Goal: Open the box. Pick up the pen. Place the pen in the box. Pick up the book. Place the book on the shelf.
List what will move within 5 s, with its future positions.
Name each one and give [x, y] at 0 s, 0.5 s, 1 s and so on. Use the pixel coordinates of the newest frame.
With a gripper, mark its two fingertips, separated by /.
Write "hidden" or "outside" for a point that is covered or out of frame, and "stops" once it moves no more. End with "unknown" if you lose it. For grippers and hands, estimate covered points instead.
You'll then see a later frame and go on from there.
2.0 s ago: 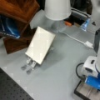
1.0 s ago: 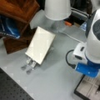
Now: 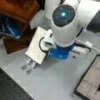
gripper: [58, 51]/[74, 56] [52, 46]/[67, 50] [47, 43]/[62, 47] [48, 42]/[61, 47] [50, 41]/[62, 47] [48, 38]/[59, 44] [48, 36]/[58, 43] [47, 36]/[55, 42] [46, 37]/[54, 43] [47, 38]/[53, 43] [49, 40]/[51, 41]

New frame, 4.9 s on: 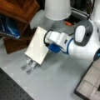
cream spiral notebook: [40, 45] [39, 45] [39, 41] [41, 39] [42, 37] [43, 32] [44, 27] [44, 19] [42, 13] [40, 10] [36, 6]
gripper: [48, 39]/[52, 42] [49, 39]/[50, 40] [48, 35]/[49, 36] [48, 33]/[49, 33] [52, 31]/[53, 31] [55, 29]/[55, 29] [56, 20]/[56, 21] [56, 14]/[57, 14] [55, 8]/[56, 8] [51, 5]/[52, 5] [46, 1]/[47, 1]

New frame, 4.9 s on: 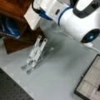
cream spiral notebook: [37, 7] [35, 3] [31, 0] [30, 0] [29, 2] [30, 3] stops
gripper: [47, 2]/[48, 2] outside outside outside outside outside outside outside/[52, 1] [52, 0]/[65, 8] [57, 11]/[71, 19] [58, 19]/[71, 27]

